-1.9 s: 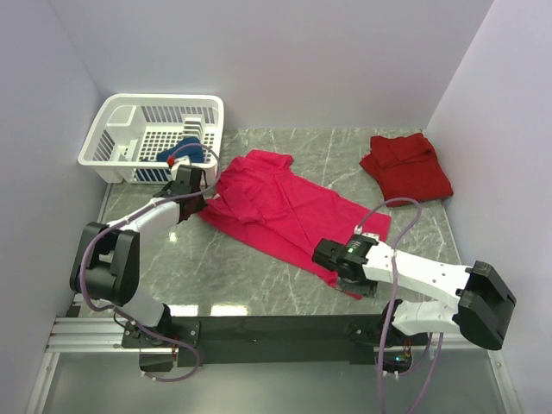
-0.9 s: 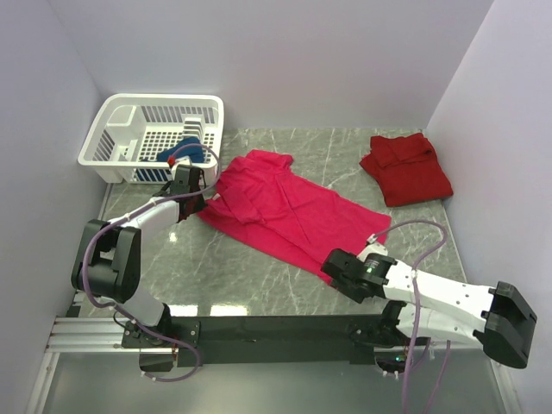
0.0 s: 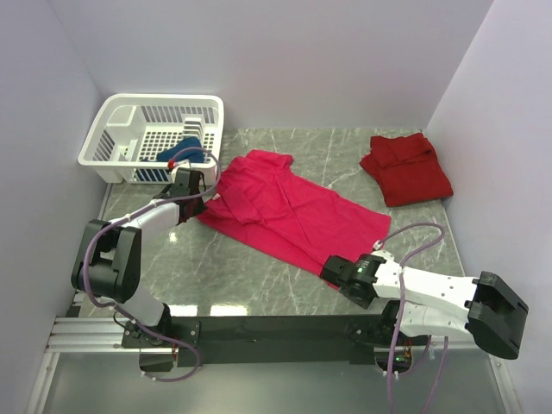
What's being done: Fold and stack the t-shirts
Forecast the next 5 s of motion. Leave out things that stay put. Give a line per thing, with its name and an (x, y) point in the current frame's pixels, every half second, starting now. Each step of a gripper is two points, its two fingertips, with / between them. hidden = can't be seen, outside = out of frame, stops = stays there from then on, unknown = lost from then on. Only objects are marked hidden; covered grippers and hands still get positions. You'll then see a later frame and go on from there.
bright pink-red t-shirt: (292, 219) (292, 220) (290, 223) (287, 228) (287, 232) stops
robot's left gripper: (196, 208)/(196, 208) (197, 208)/(197, 208) (188, 207)/(188, 207) (182, 206)/(182, 206) (179, 204)/(198, 197) (199, 205)/(219, 199) (217, 213)/(238, 209) (214, 220)/(233, 216) (224, 230)/(234, 228) (242, 223)/(242, 223) (255, 210)/(268, 209)
robot's right gripper: (350, 292)/(360, 299) (354, 296)/(354, 296) (347, 304)/(347, 304) (346, 316)/(346, 316) (330, 303)/(342, 306) (326, 294)/(341, 297) (315, 252)/(327, 257) (299, 244)/(310, 246) (280, 240)/(291, 240) (283, 238)/(294, 238) (292, 241)/(303, 242)

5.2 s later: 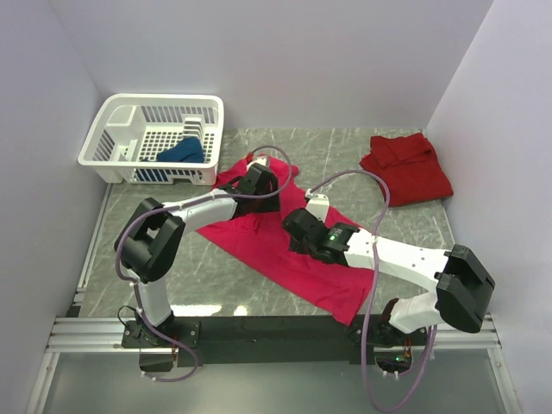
bright pink-red t-shirt: (287, 233) (287, 233) (287, 233) (292, 231) (297, 230) (298, 236) (298, 239) (294, 240) stops
robot's left gripper: (260, 207)/(278, 205) (228, 200)/(254, 196) (219, 226)/(244, 222) (221, 230)/(245, 225) (237, 249)/(261, 243) (246, 275)/(269, 268) (241, 275)/(266, 267) (225, 270)/(249, 260) (223, 270)/(248, 262) (228, 273)/(254, 267) (215, 227)/(242, 218)
robot's right gripper: (293, 241)/(304, 242) (305, 243)/(316, 245) (321, 236)/(331, 241) (331, 227)/(342, 232) (338, 219)/(348, 223) (352, 220)/(362, 224) (368, 224)/(378, 230) (377, 242)/(388, 248) (385, 228)/(396, 234) (389, 228)/(400, 234) (332, 205)/(344, 206)

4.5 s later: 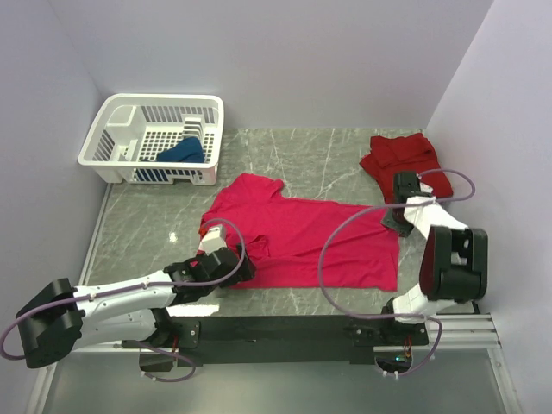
robot's left gripper: (228, 273)/(254, 267) (214, 227)/(242, 218) (193, 225)/(220, 214) (198, 229)/(223, 219) (197, 230)/(223, 220) (197, 230)/(222, 220) (207, 233)/(233, 225) (220, 241)/(245, 234) (230, 243)/(249, 238) (235, 242)/(253, 238) (235, 233)/(256, 228)
robot's right gripper: (389, 228)/(400, 234) (331, 205)/(344, 206) (256, 223)/(267, 220) (251, 233)/(262, 230) (254, 243)/(264, 240) (259, 245)/(264, 244) (267, 246)/(267, 246) (268, 248)/(271, 248) (270, 247)/(276, 247) (272, 250)/(278, 249) (274, 251)/(280, 251)

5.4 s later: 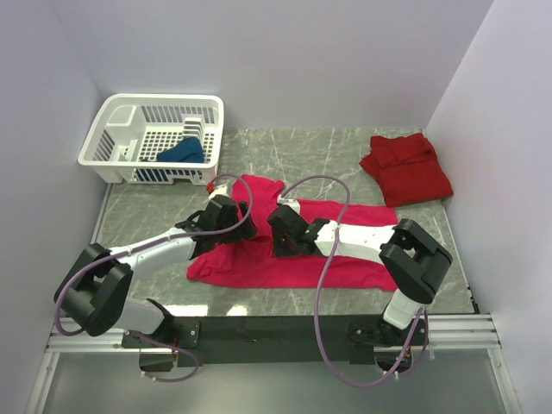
robot's left gripper: (234, 234)/(256, 229) (240, 232)/(262, 227) (247, 209)/(270, 205) (228, 220)/(252, 214) (225, 227)/(246, 223) (228, 233)/(242, 230) (236, 230)/(238, 230) (238, 221)/(241, 221) (236, 220)/(241, 220) (245, 214)/(249, 214) (232, 188)/(254, 184)
robot's right gripper: (274, 251)/(280, 251) (276, 253)/(282, 252) (278, 251)/(285, 250) (267, 240)/(273, 239) (264, 240)/(270, 240) (266, 244)/(272, 243) (270, 243)/(270, 243) (276, 245)/(276, 245) (280, 243)/(280, 243) (281, 245)/(281, 245) (285, 230)/(300, 231)

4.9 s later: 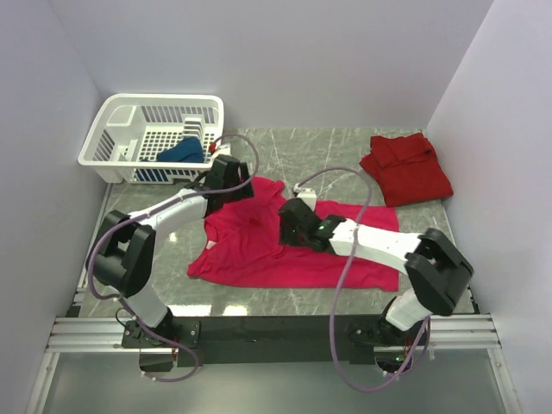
robot's left gripper: (229, 195)/(251, 190) (248, 162)/(269, 159) (244, 180)/(265, 180) (253, 182)/(256, 182) (245, 188)/(245, 188) (241, 222)/(258, 222) (219, 197)/(240, 193) (230, 208)/(246, 206) (243, 212)/(243, 212) (245, 231)/(256, 232) (236, 213)/(258, 213)
robot's right gripper: (282, 236)/(297, 237) (313, 216)/(328, 219) (313, 219)/(327, 222) (316, 222)/(330, 225) (324, 217)/(338, 220) (327, 220)/(341, 223) stops

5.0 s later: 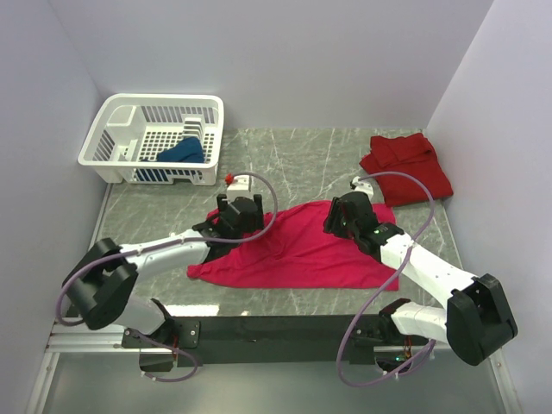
robot's left gripper: (237, 212)/(259, 212) (252, 211)/(271, 216) (265, 223)/(280, 229) (273, 237)/(286, 246) (254, 221)/(272, 229) (250, 227)/(268, 235) (250, 237)/(262, 242) (248, 240)/(249, 240) (236, 226)/(236, 226) (227, 216)/(227, 216) (225, 215)/(225, 215)
robot's right gripper: (325, 223)/(339, 226) (326, 223)/(339, 226) (326, 225)/(340, 228) (326, 225)/(340, 228) (326, 225)/(339, 227) (326, 225)/(339, 227) (326, 225)/(340, 227) (346, 219)/(360, 224) (385, 207)/(397, 215) (386, 203)/(396, 209) (381, 204)/(391, 208)

